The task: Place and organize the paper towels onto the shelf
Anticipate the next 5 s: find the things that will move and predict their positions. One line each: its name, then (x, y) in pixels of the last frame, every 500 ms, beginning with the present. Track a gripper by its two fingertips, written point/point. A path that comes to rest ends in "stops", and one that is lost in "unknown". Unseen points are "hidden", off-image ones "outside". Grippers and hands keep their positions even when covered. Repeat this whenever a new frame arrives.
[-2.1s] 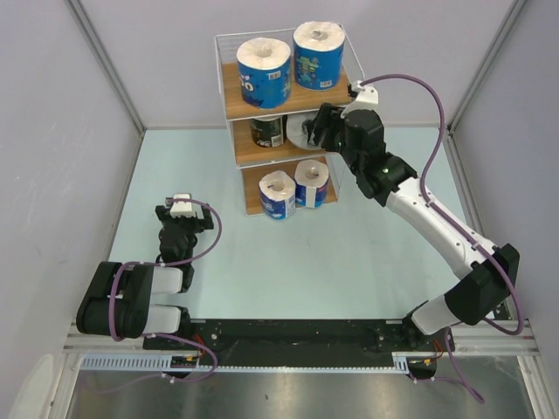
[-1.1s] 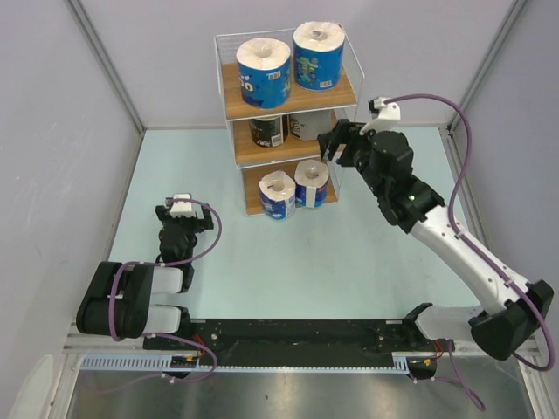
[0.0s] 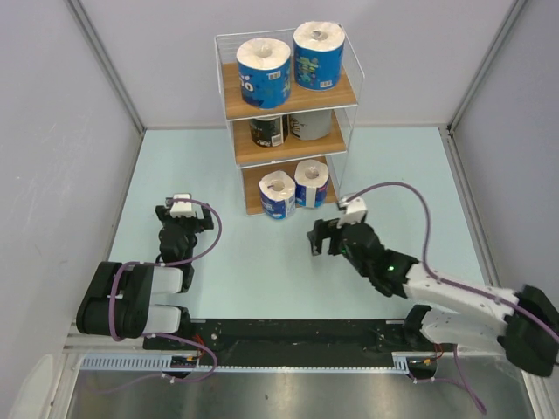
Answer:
robot's left gripper: (177, 204)/(206, 203) (177, 204)/(206, 203) (177, 204)/(206, 203) (177, 204)/(206, 203) (177, 204)/(206, 203) (177, 204)/(206, 203) (177, 204)/(206, 203) (170, 201)/(199, 198) (164, 201)/(190, 187) (175, 197)/(194, 183) (199, 176)/(202, 173)
robot's right gripper: (310, 233)/(338, 226) (274, 213)/(301, 206) (272, 206)/(299, 200) (283, 208)/(310, 202) (282, 200)/(309, 195) (279, 198)/(305, 192) (278, 198)/(304, 192) (273, 214)/(300, 202) (325, 200)/(354, 199) (392, 172)/(402, 179) (393, 157)/(393, 157)

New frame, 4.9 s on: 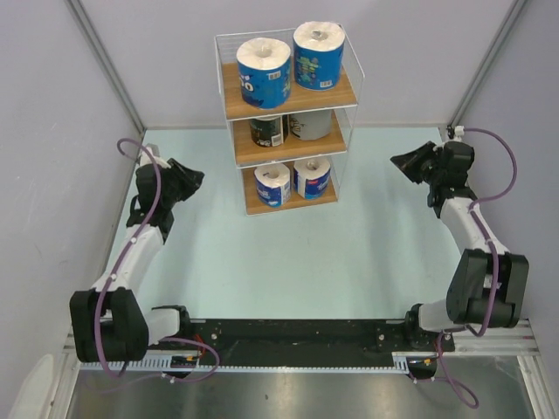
robot's left gripper: (197, 178)/(202, 174) (214, 162)/(214, 162) (225, 165)/(225, 165) (243, 166)/(243, 166) (248, 171)/(248, 171) (251, 181)/(251, 181) (255, 186)/(255, 186) (256, 185)/(256, 185) (257, 181)/(257, 181) (256, 180)/(256, 180) (240, 174)/(240, 174)
robot's right gripper: (393, 159)/(393, 159) (379, 148)/(379, 148) (353, 145)/(353, 145) (342, 158)/(342, 158) (337, 165)/(337, 165) (335, 170)/(335, 170) (331, 173)/(331, 173) (324, 175)/(324, 175) (323, 175)/(323, 175) (330, 177)/(330, 177) (364, 157)/(364, 157)

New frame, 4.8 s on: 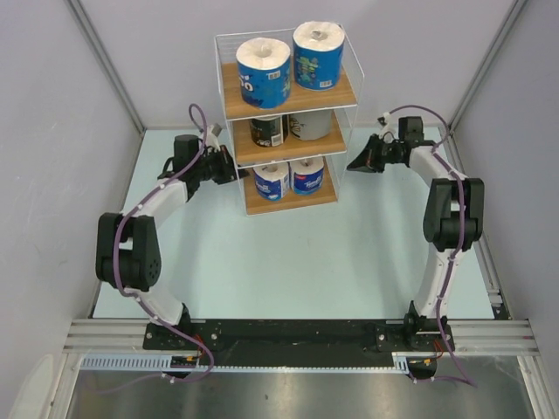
robot's left gripper: (250, 174)/(250, 174) (223, 169)/(223, 169) (210, 131)/(210, 131) (220, 111)/(220, 111) (242, 113)/(242, 113) (253, 127)/(253, 127) (254, 127)/(254, 127) (246, 127)/(246, 127) (203, 127)/(203, 127) (195, 74)/(195, 74) (223, 69)/(223, 69)
robot's right gripper: (348, 168)/(348, 168) (384, 138)/(384, 138) (389, 86)/(389, 86) (354, 81)/(354, 81) (337, 92)/(337, 92) (334, 97)/(334, 97) (327, 102)/(327, 102) (361, 98)/(361, 98) (395, 65)/(395, 65) (382, 55)/(382, 55) (368, 50)/(368, 50)

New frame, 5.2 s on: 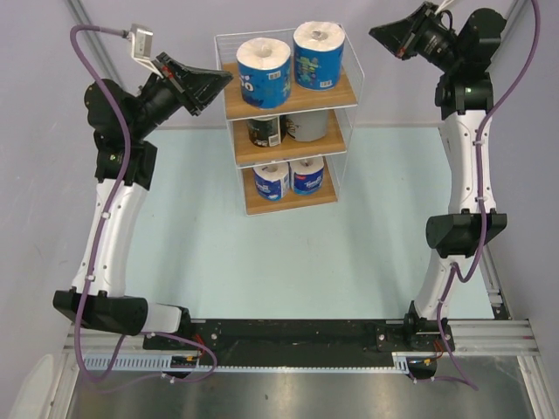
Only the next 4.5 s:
robot's left gripper: (232, 74)/(232, 74) (251, 84)/(251, 84) (271, 96)/(271, 96) (277, 96)/(277, 96) (281, 85)/(281, 85) (284, 76)/(284, 76) (284, 74)/(284, 74) (244, 112)/(259, 130) (211, 186)/(237, 188) (193, 220)/(220, 215)
robot's right gripper: (371, 30)/(371, 30) (348, 30)/(348, 30) (346, 32)/(346, 32) (345, 34)/(345, 34) (342, 38)/(342, 38) (338, 47)/(338, 47) (362, 37)/(362, 37) (411, 71)/(431, 73) (394, 152)/(419, 161) (377, 194)/(402, 205)

